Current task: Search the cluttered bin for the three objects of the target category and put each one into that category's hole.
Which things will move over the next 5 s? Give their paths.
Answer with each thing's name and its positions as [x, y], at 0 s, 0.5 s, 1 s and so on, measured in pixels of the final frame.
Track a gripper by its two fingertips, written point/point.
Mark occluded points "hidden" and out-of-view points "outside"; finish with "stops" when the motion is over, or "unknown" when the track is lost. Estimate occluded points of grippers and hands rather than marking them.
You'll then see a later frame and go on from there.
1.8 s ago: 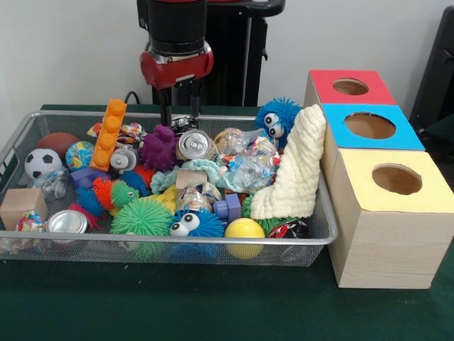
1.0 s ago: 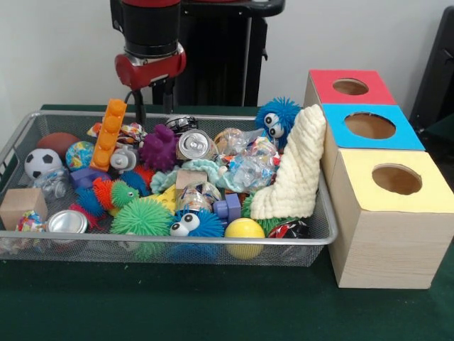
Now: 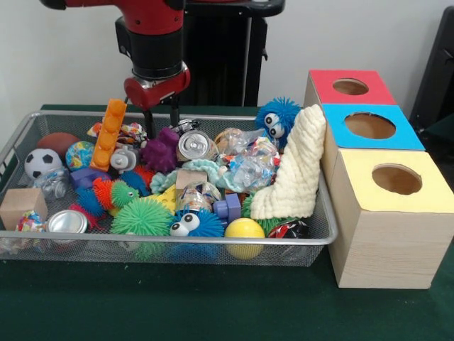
purple spiky toy: [160, 151] [161, 152] [163, 154] [164, 155] [164, 154] [164, 154] [161, 151] [158, 147] [151, 136] [148, 133] [139, 137]
crushed black can: [185, 129] [187, 130] [188, 129] [188, 129] [186, 129] [190, 128] [191, 127] [188, 129] [177, 138] [173, 145] [172, 149]
gripper: [169, 128]/[152, 138] [174, 131]/[158, 141] [182, 134]/[166, 145] [191, 144]/[176, 155] [187, 147]/[173, 158] [183, 145]/[170, 155] [173, 144]/[173, 144] [165, 139]/[165, 139] [151, 116]/[151, 116] [149, 109]/[149, 109] [142, 114]/[142, 114]

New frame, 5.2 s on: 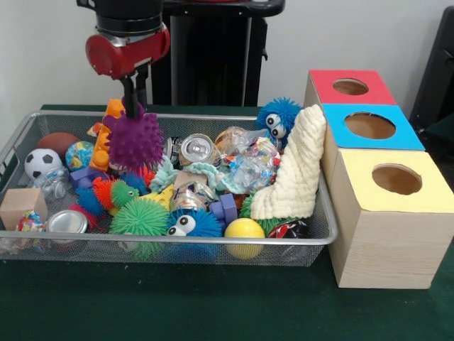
purple spiky toy: [134, 139] [129, 144] [121, 151] [142, 155] [139, 171] [143, 172] stops
gripper: [135, 118]/[135, 118] [117, 123]/[117, 123] [119, 131]/[119, 131] [152, 125]/[147, 129] [194, 98]/[182, 105] [226, 79]/[216, 86] [247, 86]/[236, 93] [228, 96]/[215, 103] [216, 118]/[202, 126] [213, 134]/[198, 141] [202, 135]/[187, 142]

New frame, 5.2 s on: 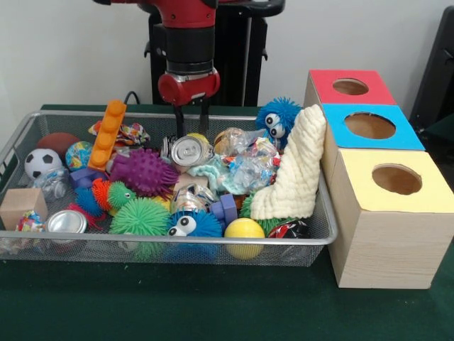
polka-dot cloth: [255, 156] [255, 156] [255, 156] [255, 156] [255, 156] [255, 156] [256, 159] [255, 168] [250, 173] [242, 176] [232, 177]
crushed silver can: [191, 151] [185, 158] [185, 166] [189, 163] [189, 163] [189, 163] [189, 163] [190, 163] [191, 163] [186, 164] [178, 165]
crushed clear plastic bottle: [252, 173] [252, 173] [252, 173] [252, 173] [252, 173] [251, 173] [250, 174] [252, 182] [251, 189] [242, 194] [231, 195]
crushed bottle with blue label: [240, 141] [240, 141] [240, 141] [240, 141] [240, 141] [240, 142] [241, 143] [245, 147] [242, 149] [227, 148] [217, 146]
small purple brick: [224, 210] [224, 210] [224, 210] [224, 210] [224, 210] [224, 210] [224, 210] [224, 210] [224, 210] [221, 212] [215, 214]
gripper: [199, 134]/[183, 141] [184, 140]/[166, 144] [189, 145]/[169, 146] [189, 148]/[168, 148] [202, 144]/[183, 146] [242, 140]/[227, 147] [259, 142]/[246, 151] [263, 155]/[252, 164] [258, 164]/[251, 173] [242, 174]/[236, 183] [224, 183]/[220, 190]

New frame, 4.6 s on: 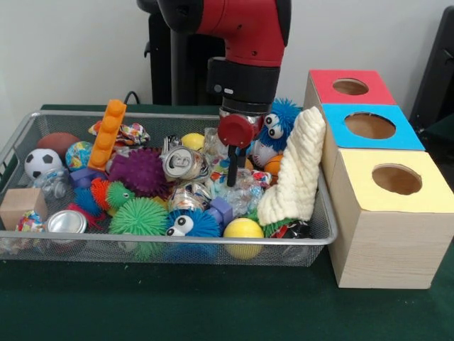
purple spiky toy: [140, 172] [135, 171] [124, 169] [108, 166] [98, 162] [95, 159] [97, 160] [99, 161] stops
polka-dot cloth: [240, 177] [230, 177] [213, 177] [193, 175] [181, 171] [178, 171] [182, 172] [190, 172] [201, 172] [206, 172] [207, 171]
crushed silver can: [184, 164] [177, 165] [165, 162] [149, 158] [140, 154] [137, 151] [139, 150] [144, 150] [151, 152] stops
crushed black can: [172, 148] [170, 146] [163, 143] [153, 137] [147, 133] stops
long orange brick: [108, 135] [107, 135] [105, 134] [102, 132] [98, 128] [101, 126] stops
crushed patterned can: [190, 198] [183, 198] [168, 196] [146, 194] [134, 192] [130, 190] [129, 191] [135, 195] [143, 199] [149, 207] [150, 208]
green spiky ball: [139, 224] [136, 224] [127, 226] [115, 228] stops
blue spiky ball with eyes: [192, 233] [189, 233] [185, 232] [179, 231] [179, 230] [181, 230] stops
crushed clear plastic bottle: [240, 195] [228, 195] [211, 194] [189, 192] [174, 189] [170, 188] [171, 188] [176, 189] [179, 189] stops
mint green cloth: [206, 178] [197, 178] [190, 178] hidden hidden hidden hidden hidden [136, 148] stops
small purple brick: [220, 212] [214, 214] [208, 211] [197, 206] [196, 204] [199, 205] [206, 208] [211, 209] stops
multicolored spiky caterpillar: [100, 198] [97, 198] [88, 195] [72, 192] [63, 190] [61, 190] [62, 189] stops
gripper: [240, 176]/[235, 184] [222, 183]/[218, 191] [199, 190]/[193, 198] [179, 189]/[173, 197] [161, 183]/[154, 190] [153, 179]/[147, 187] [160, 180]/[148, 187] [171, 171]/[155, 177] [190, 167]/[174, 173] [206, 161]/[190, 167] [207, 156]/[190, 161]

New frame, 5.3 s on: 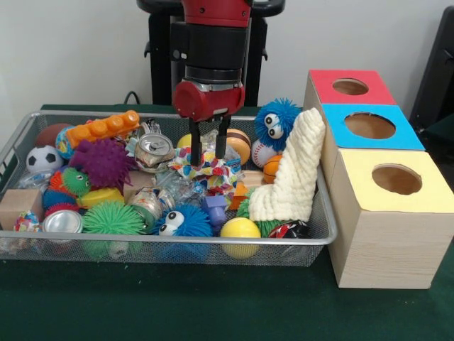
polka-dot cloth: [207, 170] [209, 174] [210, 177] [211, 179] [209, 178] [207, 170] [209, 156] [201, 155] [171, 160] [126, 164] [107, 179]
crushed silver can: [155, 152] [157, 152] [162, 151] [167, 150] [168, 151] [173, 157] [182, 162] [187, 164] stops
mint green cloth: [136, 148] [137, 149] [140, 151] [142, 154] [143, 155] [147, 156] [150, 157] stops
gripper: [214, 159]/[197, 165] [218, 165]/[203, 172] [222, 169]/[207, 177] [216, 176]/[216, 176] [216, 177]/[216, 177] [214, 166]/[214, 166] [214, 140]/[214, 140] [215, 137]/[215, 137] [190, 143]/[190, 143] [139, 145]/[139, 145] [114, 145]/[89, 148]

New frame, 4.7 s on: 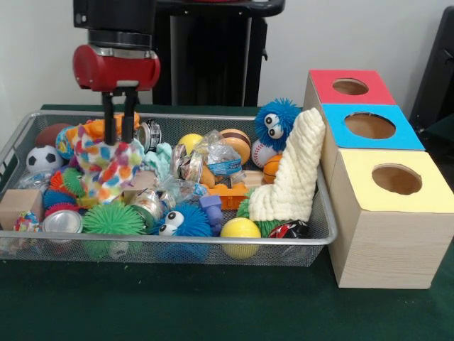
polka-dot cloth: [106, 166] [108, 188] [109, 193] stops
crushed silver can: [187, 164] [187, 164] [187, 164] [187, 164] [187, 164] [187, 164] [186, 164] [184, 165] [181, 166] [182, 166] [171, 163]
gripper: [124, 144]/[123, 145] [110, 145]/[85, 149] [139, 132]/[115, 137] [204, 122]/[185, 129] [261, 148]/[247, 158] [260, 158]/[246, 169] [237, 160]/[221, 169] [221, 171]/[205, 182] [227, 180]/[211, 190] [226, 180]/[211, 189] [210, 179]/[195, 188]

